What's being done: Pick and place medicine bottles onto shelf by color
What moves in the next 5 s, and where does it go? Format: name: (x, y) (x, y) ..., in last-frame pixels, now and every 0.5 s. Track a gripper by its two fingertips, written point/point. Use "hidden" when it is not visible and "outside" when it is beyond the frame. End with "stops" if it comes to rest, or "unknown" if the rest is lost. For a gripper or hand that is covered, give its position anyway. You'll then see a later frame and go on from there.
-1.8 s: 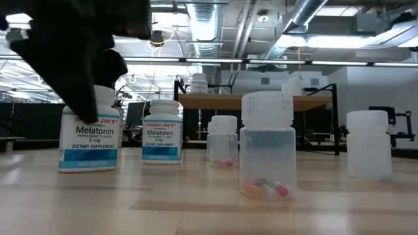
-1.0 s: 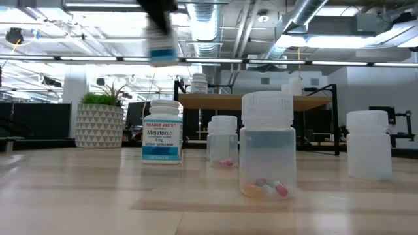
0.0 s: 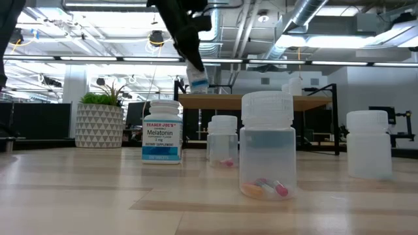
white melatonin bottle with blue label: (163, 133) (163, 133) (163, 133) (163, 133) (163, 133) (163, 133) (164, 133) (166, 133) (163, 132) (191, 69) (193, 67)
robot's left gripper: (202, 72)/(202, 71) (203, 70)/(203, 71) (205, 68)/(204, 70) (208, 47)/(207, 42) (160, 68)/(152, 61) (168, 79)/(156, 75) (169, 110)/(157, 111) (173, 136)/(159, 139) (167, 139)/(151, 140) (191, 76)/(185, 76) (192, 73)/(189, 72)

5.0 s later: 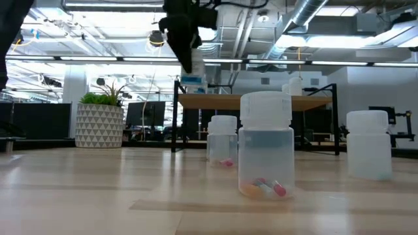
white melatonin bottle with blue label: (193, 67) (196, 70) (199, 73) (200, 76) (201, 79) stops
robot's left gripper: (192, 73)/(189, 72) (192, 79)/(191, 79) (196, 79)/(196, 79) (198, 78)/(197, 78) (196, 77)/(195, 79) (197, 55)/(197, 57) (180, 42)/(175, 37) (144, 36)/(134, 25) (131, 69)/(119, 62) (124, 96)/(115, 91) (127, 96)/(119, 92)
robot's right gripper: outside outside outside outside outside outside outside outside/(347, 3) (362, 25)/(348, 46) (380, 61)/(357, 79) (383, 83)/(354, 98)

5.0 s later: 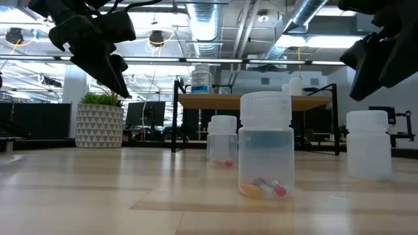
frosted white plastic bottle: (369, 146) (359, 146) (353, 146) (333, 129) (309, 108) (287, 89) (273, 78) (260, 67) (268, 75) (274, 84) (278, 88)
robot's left gripper: (127, 96)/(119, 92) (129, 95)/(121, 90) (130, 94)/(123, 89) (131, 93)/(124, 88) (131, 93)/(124, 88) (132, 93)/(125, 88) (129, 95)/(122, 91) (131, 95)/(125, 92) stops
robot's right gripper: (383, 83)/(354, 98) (387, 138)/(351, 138) (350, 146)/(320, 143) (358, 147)/(326, 145) (334, 145)/(318, 144) (270, 77)/(264, 79) (233, 37)/(234, 40) (243, 62)/(248, 63) (262, 73)/(269, 73) (267, 84)/(274, 84) (271, 86)/(278, 86)

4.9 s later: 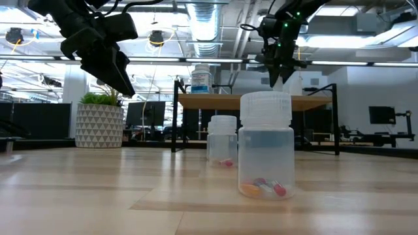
frosted white plastic bottle: (278, 87) (280, 91) (281, 93) stops
robot's right gripper: (270, 85)/(277, 86) (273, 86)/(280, 87) (275, 95)/(282, 95) (271, 94)/(282, 94) (265, 78)/(275, 79) (242, 38)/(247, 47) (250, 4)/(247, 19) outside (237, 48)/(231, 58) (245, 42)/(244, 49) (239, 51)/(239, 57)

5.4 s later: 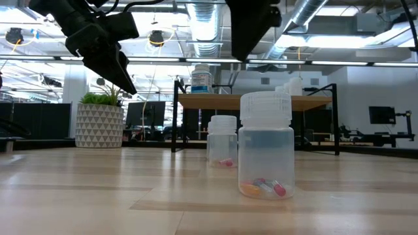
small clear pill bottle: (217, 142) (217, 142) (217, 142) (217, 142) (217, 142) (217, 142) (216, 141) (214, 141) (213, 141) (210, 141) (215, 123)
robot's right gripper: (238, 58)/(244, 62) (243, 22)/(253, 24) (242, 57)/(251, 56) (237, 63)/(250, 62) (220, 60)/(239, 63) (212, 90)/(231, 90) (212, 119)/(229, 117) (208, 122)/(225, 121) (206, 125)/(223, 124) (206, 137)/(222, 135) (208, 137)/(220, 134)

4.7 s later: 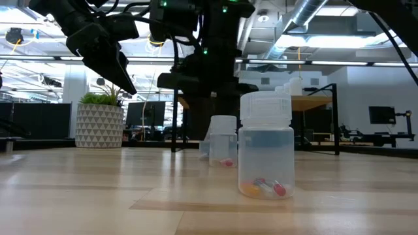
small clear pill bottle: (210, 141) (218, 114) (231, 69) (243, 71) (238, 81) (240, 89) (243, 91) stops
robot's left gripper: (135, 93)/(131, 91) (135, 93)/(131, 91) (135, 93)/(131, 91) (135, 93)/(131, 91) (135, 93)/(131, 91) (135, 93)/(131, 91) (135, 93)/(131, 91) (135, 93)/(131, 91) (135, 93)/(131, 91) (134, 93)/(131, 91) (128, 96)/(122, 91)
robot's right gripper: (204, 139)/(221, 136) (213, 127)/(223, 125) (230, 61)/(236, 61) (238, 69)/(245, 69) (231, 80)/(239, 81) (235, 86)/(243, 87) (237, 88)/(249, 89) (237, 82)/(249, 84) (235, 66)/(246, 70) (239, 24)/(245, 33) outside/(238, 14)

